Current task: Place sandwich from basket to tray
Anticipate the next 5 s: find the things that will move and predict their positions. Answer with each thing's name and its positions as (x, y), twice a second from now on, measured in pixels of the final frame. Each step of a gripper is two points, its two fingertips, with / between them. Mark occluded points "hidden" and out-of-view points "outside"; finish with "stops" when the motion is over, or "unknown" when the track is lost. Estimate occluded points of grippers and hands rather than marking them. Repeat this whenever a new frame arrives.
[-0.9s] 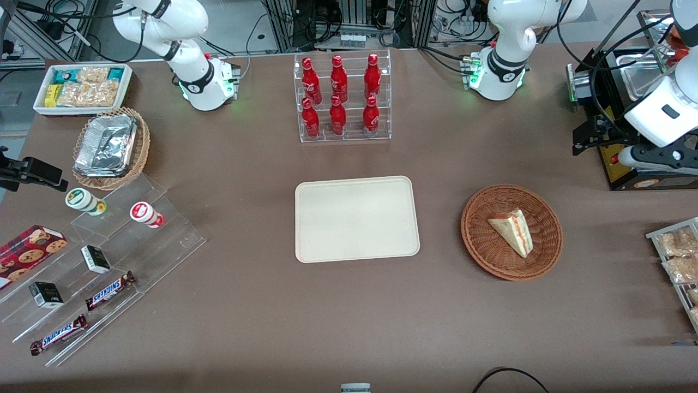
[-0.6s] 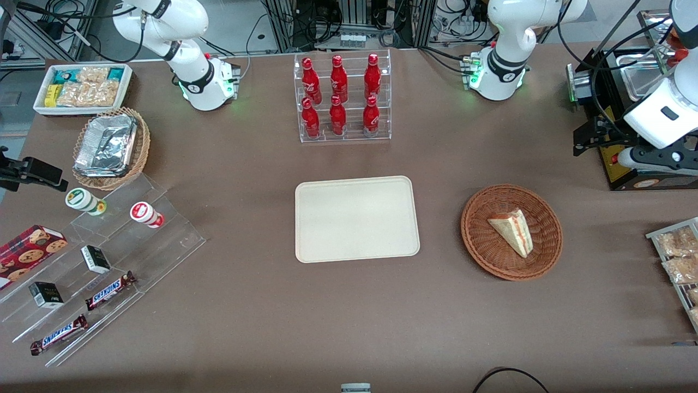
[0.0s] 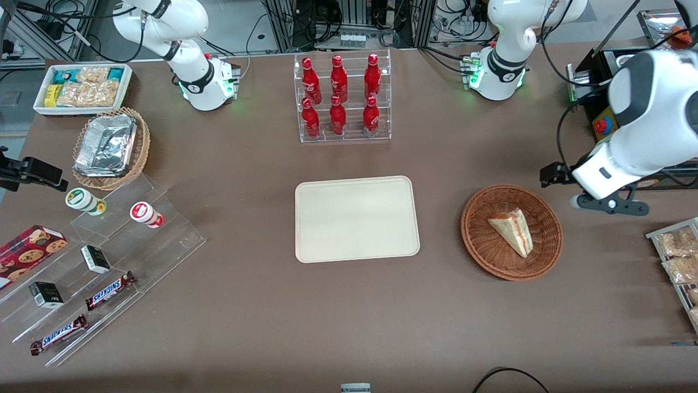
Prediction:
triangular sandwich: (514, 231) (514, 231) (514, 231) (514, 231) (514, 231) (514, 231) (474, 236) (435, 238) (404, 231) (372, 224) (350, 219)
gripper: (544, 184)/(583, 189) (522, 204)/(556, 205) (520, 219)/(545, 203) (510, 227)/(530, 208) (500, 233)/(519, 215) (506, 226)/(514, 219) (491, 220)/(498, 217) (426, 222)/(432, 220) (372, 216)/(378, 214) (349, 210)/(354, 208) (346, 208)/(354, 206)

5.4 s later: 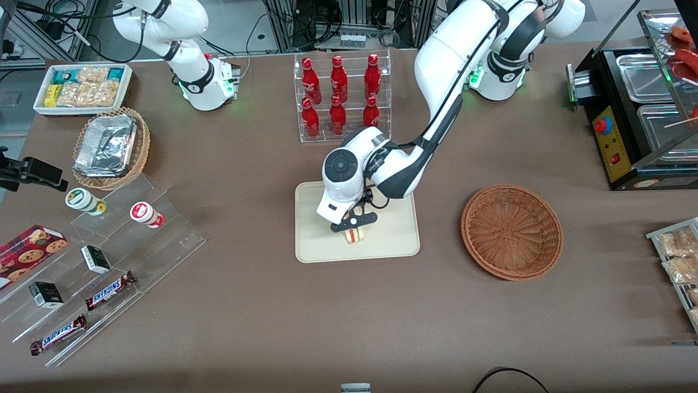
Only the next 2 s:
gripper: (337, 212)/(359, 206) (334, 205)/(365, 197) (381, 225)/(414, 215) (466, 231)/(503, 228) (534, 192)/(576, 197)

